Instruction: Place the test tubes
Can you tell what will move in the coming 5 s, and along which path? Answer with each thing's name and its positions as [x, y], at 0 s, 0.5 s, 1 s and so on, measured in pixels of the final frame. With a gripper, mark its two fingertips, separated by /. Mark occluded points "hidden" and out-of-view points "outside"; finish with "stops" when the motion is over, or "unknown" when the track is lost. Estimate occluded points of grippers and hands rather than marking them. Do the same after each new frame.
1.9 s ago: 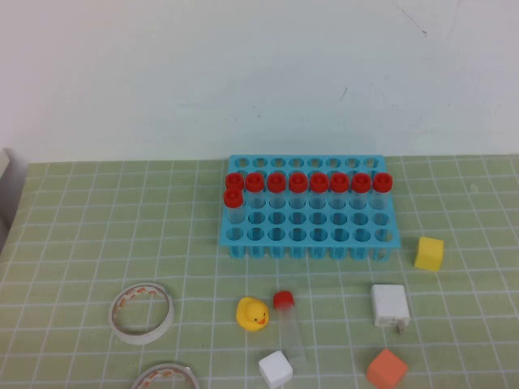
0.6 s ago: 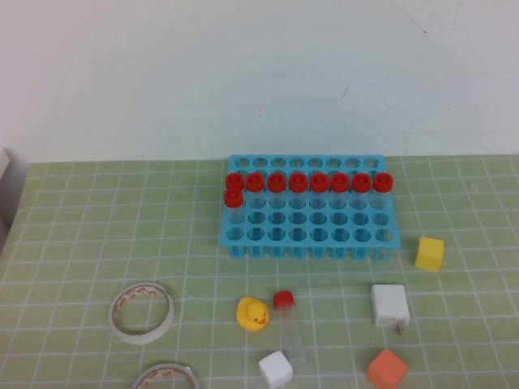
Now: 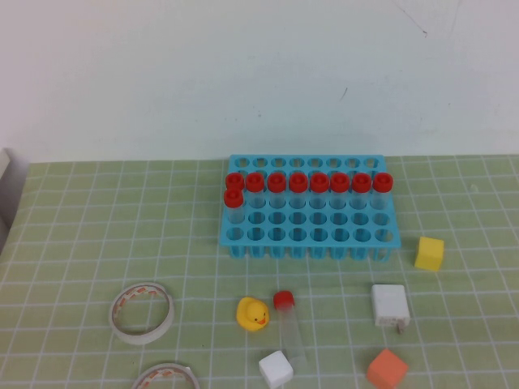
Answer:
clear test tube with red cap: [290, 327] [290, 327] [290, 327] [290, 327] [290, 327] [290, 327] [290, 327] [290, 327] [302, 324] [302, 325] [252, 260]
right gripper: outside outside outside outside [388, 284]/[402, 308] [323, 308]/[344, 318] [282, 327]/[308, 330] [279, 337]/[308, 341] [288, 336]/[310, 339] [294, 333]/[312, 331] [246, 275]/[268, 266]

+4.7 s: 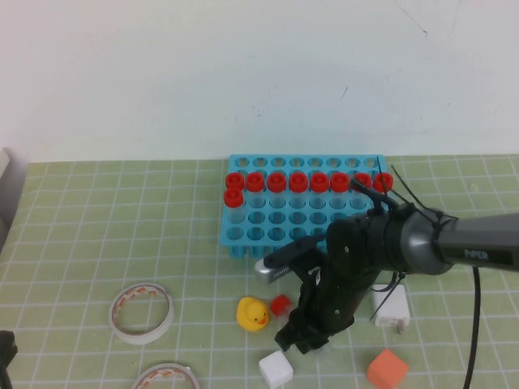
clear test tube with red cap: [301, 325] [227, 227] [153, 130] [92, 147] [66, 184] [60, 216] [65, 219] [69, 229] [64, 229] [62, 230] [75, 231]
left gripper: outside outside outside [0, 162]/[57, 177] [8, 158]/[68, 177] [20, 152]/[88, 178] [36, 160]/[78, 177] [47, 170]/[86, 187] [42, 171]/[83, 188] [37, 173]/[79, 189] [56, 173]/[96, 196]
right gripper: [295, 332]/[313, 329] [222, 247]/[245, 235] [148, 161]/[177, 141] [86, 180]/[112, 151] [65, 218]/[86, 184] [69, 250]/[84, 214] [59, 247]/[80, 213] [71, 259]/[97, 191] [135, 210]/[170, 148] [397, 180]/[402, 164] outside

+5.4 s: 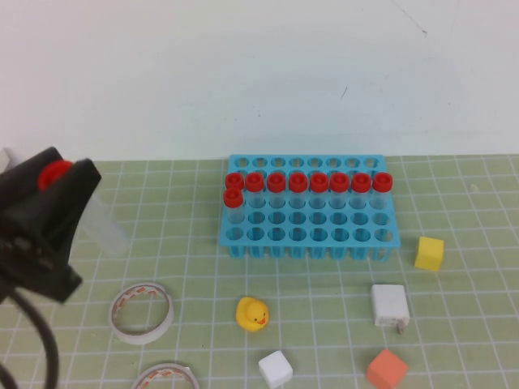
clear test tube with red cap: [86, 210] [143, 163] [203, 136] [232, 154] [245, 170] [255, 180] [254, 188] [254, 191] [255, 203] [257, 214] [257, 215]
left gripper: [55, 152]/[95, 166] [119, 107]/[153, 120] [190, 85]/[219, 97] [226, 111]/[250, 124] [240, 133]/[261, 145] [251, 146]/[270, 158] [250, 157]/[270, 168] [248, 156]/[269, 168] [252, 158]/[277, 172] [255, 160]/[284, 176] [257, 97]/[288, 116]

